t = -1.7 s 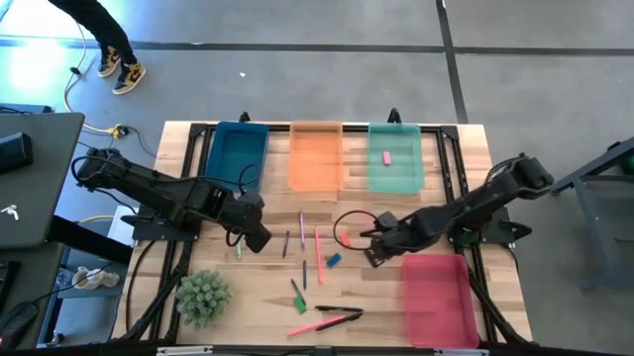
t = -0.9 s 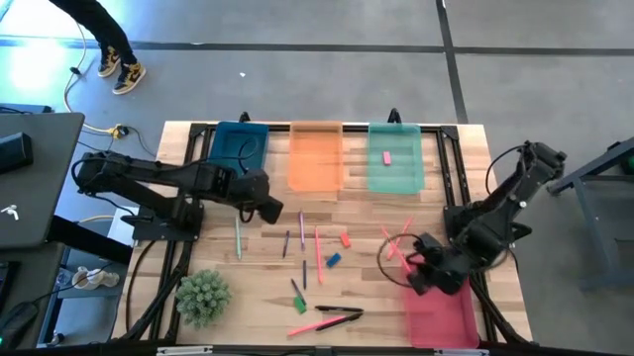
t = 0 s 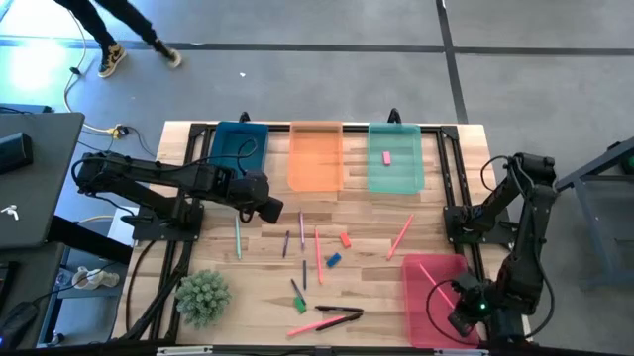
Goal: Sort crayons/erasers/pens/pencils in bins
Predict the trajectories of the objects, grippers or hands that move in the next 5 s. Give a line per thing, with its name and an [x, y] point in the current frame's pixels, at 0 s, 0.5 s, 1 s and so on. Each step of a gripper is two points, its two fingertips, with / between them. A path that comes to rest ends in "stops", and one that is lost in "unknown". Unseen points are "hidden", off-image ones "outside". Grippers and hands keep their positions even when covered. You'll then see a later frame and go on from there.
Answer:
robot's left gripper: [265, 204]/[274, 208] [248, 179]/[258, 181] [255, 195]/[264, 197] [253, 219]/[263, 222] [254, 223]/[262, 227] [268, 227]/[276, 230] [278, 235]/[287, 239] [282, 243]/[290, 247] [278, 246]/[287, 250] [279, 247]/[280, 247] [279, 248]/[280, 248]
robot's right gripper: [460, 316]/[460, 315] [459, 315]/[460, 315] [459, 313]/[459, 313] [452, 314]/[457, 309] [441, 315]/[447, 309] [422, 276]/[429, 272] [413, 246]/[420, 242] [412, 242]/[419, 237] stops

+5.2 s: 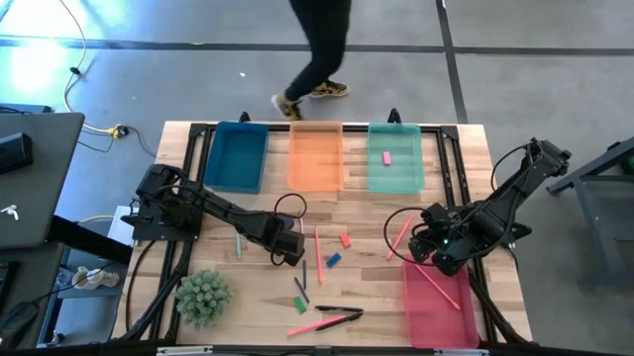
dark purple crayon: hidden hidden [284, 234] [275, 211] hidden hidden hidden hidden hidden [254, 171] [258, 177]
robot's left gripper: [280, 248]/[280, 248] [280, 249]/[281, 250] [281, 237]/[281, 237] [268, 208]/[268, 208] [255, 181]/[255, 181] [238, 161]/[239, 162] [238, 164]/[238, 164] [240, 165]/[240, 165] [241, 166]/[243, 167] [239, 165]/[245, 168] [246, 148]/[253, 153]
robot's right gripper: [411, 239]/[418, 234] [411, 239]/[418, 235] [410, 240]/[417, 235] [406, 237]/[413, 233] [397, 226]/[404, 224] [392, 207]/[399, 205] [381, 188]/[389, 184] [374, 169]/[380, 163] [375, 155]/[381, 149] [373, 157]/[379, 153] [366, 173]/[372, 170]

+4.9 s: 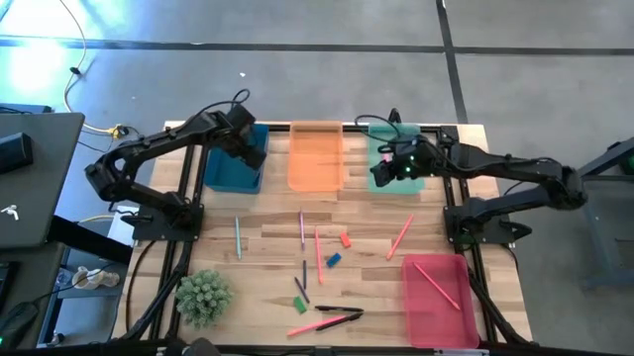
robot's left gripper: [246, 152]/[253, 157] [243, 142]/[249, 147] [235, 160]/[240, 165] [234, 166]/[238, 171] stops
robot's right gripper: [369, 171]/[376, 169] [353, 184]/[358, 181] [349, 203]/[356, 198] [342, 226]/[349, 221] [339, 239]/[349, 234] [340, 244]/[350, 239] [343, 244]/[349, 241] [345, 244]/[347, 243] [331, 238]/[333, 237] [332, 217]/[334, 215] [352, 190]/[354, 188]

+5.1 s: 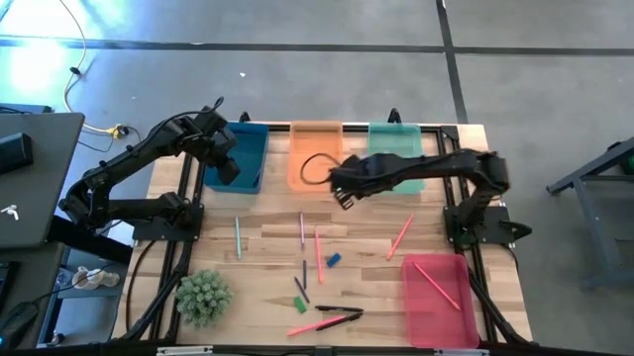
robot's left gripper: [234, 166]/[238, 171] [236, 166]/[241, 170] [253, 170]/[258, 173] [265, 179]/[269, 182] [273, 197]/[278, 201] [294, 210]/[298, 213] [297, 208]/[303, 210] [293, 191]/[300, 193] [295, 195]/[302, 197] [298, 209]/[307, 211] [298, 214]/[308, 216]
robot's right gripper: [359, 186]/[362, 184] [380, 167]/[383, 166] [388, 170]/[391, 169] [389, 169]/[391, 167] [386, 173]/[389, 171] [384, 175]/[391, 171] [386, 164]/[394, 160] [389, 158]/[397, 153] stops

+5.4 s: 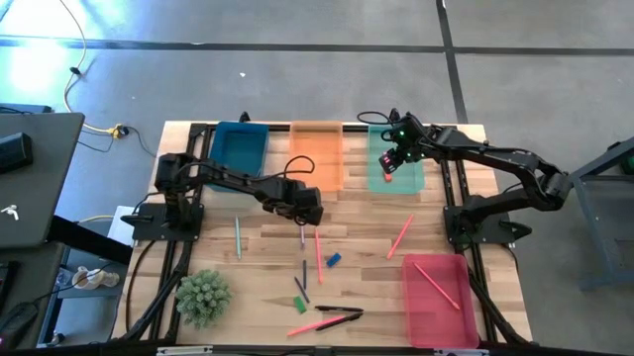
lavender pen: [302, 230] [300, 230] [295, 229] [293, 234] [305, 206] [304, 155] [307, 160] [309, 164] [312, 169] stops
robot's left gripper: [295, 212]/[303, 215] [293, 217]/[300, 220] [294, 221]/[296, 222] [296, 221]/[299, 222] [311, 185]/[314, 186] [306, 133]/[308, 134] [308, 146]/[310, 147] [310, 150]/[314, 152] [307, 138]/[313, 141] [302, 131]/[307, 134] [290, 175]/[295, 179]
robot's right gripper: [388, 156]/[395, 152] [387, 156]/[395, 151] [387, 156]/[395, 151] [387, 156]/[395, 151] [387, 156]/[395, 151] [385, 153]/[393, 149] [383, 151]/[391, 148] [382, 150]/[391, 147] [377, 161]/[384, 157] [375, 179]/[380, 172] [378, 204]/[379, 194]

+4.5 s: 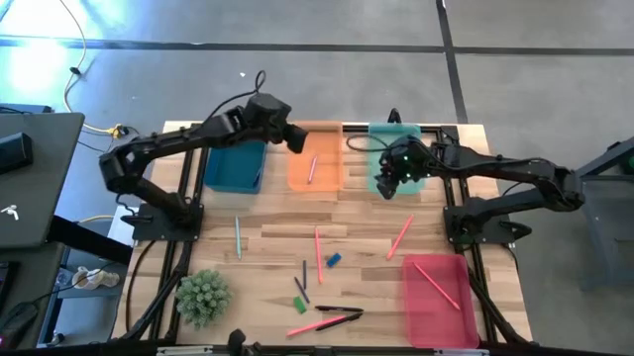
robot's left gripper: [302, 131]/[307, 134] [290, 175]/[295, 179] [287, 205]/[292, 210] [287, 211]/[291, 217] stops
robot's right gripper: [375, 179]/[380, 172] [378, 204]/[379, 194] [380, 217]/[386, 211] [392, 216]/[402, 216] [394, 225]/[404, 224] [398, 233]/[408, 232] [394, 238]/[403, 239] [399, 237]/[405, 238] [401, 236]/[404, 237] [401, 236]/[402, 236] [392, 234]/[392, 234]

